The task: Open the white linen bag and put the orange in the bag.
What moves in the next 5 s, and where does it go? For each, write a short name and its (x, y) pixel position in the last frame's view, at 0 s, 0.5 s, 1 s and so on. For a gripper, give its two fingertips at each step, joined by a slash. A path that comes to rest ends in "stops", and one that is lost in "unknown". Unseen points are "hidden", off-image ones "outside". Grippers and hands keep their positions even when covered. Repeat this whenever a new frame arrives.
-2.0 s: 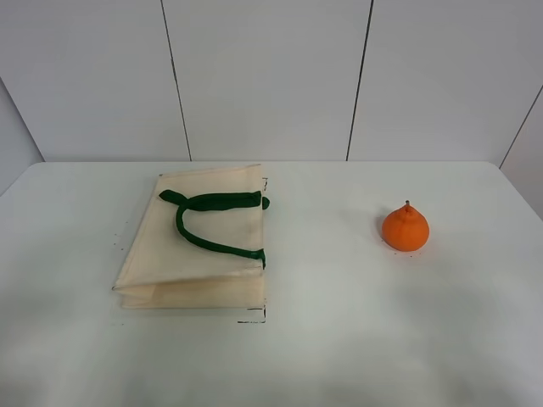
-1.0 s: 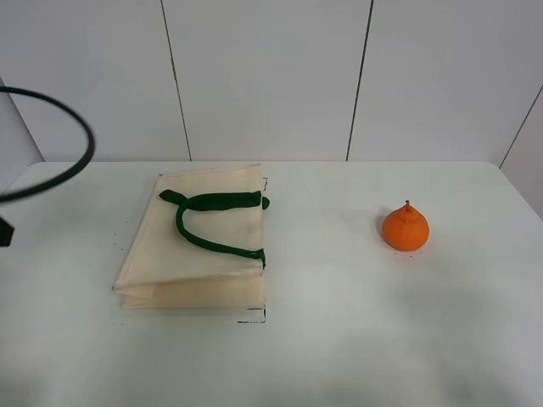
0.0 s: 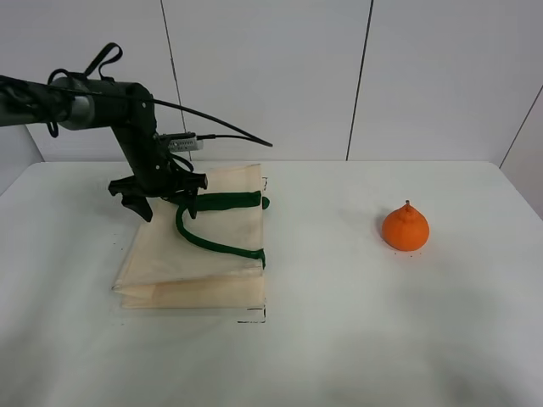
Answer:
white linen bag with green handles: (199, 239) (199, 239) (199, 239) (196, 237) (197, 212) (211, 205) stops
orange: (406, 229) (406, 229) (406, 229) (406, 229) (406, 229) (406, 229) (406, 229) (406, 229) (390, 180) (284, 129) (224, 187)
left gripper: (149, 221)/(193, 218) (158, 234)/(200, 230) (177, 237)/(182, 235) (178, 148)/(184, 147) (160, 62)/(168, 60) (158, 54)/(167, 51) stops
right gripper: outside outside outside outside outside (437, 181)/(504, 181) (403, 202)/(454, 203) (388, 225)/(426, 224) (381, 173)/(409, 169) (277, 122)/(307, 119) (223, 172)/(259, 174)

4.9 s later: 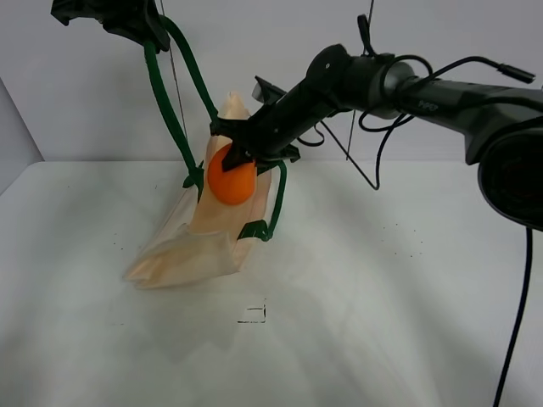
white linen bag with green handles: (210, 204) (212, 210) (213, 210) (213, 210) (213, 210) (213, 210) (213, 210) (217, 215) (221, 234) stops
orange: (232, 175) (200, 224) (199, 228) (199, 228) (199, 228) (199, 228) (199, 228) (201, 232) hidden hidden hidden
left gripper: (158, 53)/(167, 51) (159, 54)/(168, 52) (159, 54)/(168, 52) (159, 54)/(168, 52) (159, 54)/(168, 52) (159, 54)/(168, 52) (159, 54)/(168, 52) (168, 66)/(177, 64) (221, 159)/(229, 158) (202, 169)/(236, 168) (132, 164)/(168, 162)
right gripper: (224, 170)/(256, 172) (222, 179)/(269, 179) (301, 179)/(350, 173) (373, 173)/(423, 171) (409, 191)/(465, 190) outside outside outside outside outside outside

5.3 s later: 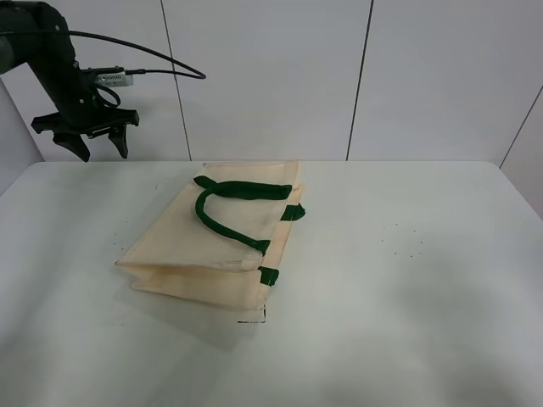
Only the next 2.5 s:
left gripper: (87, 161)/(125, 158) (48, 210)/(91, 206) (0, 264)/(46, 259) outside outside outside

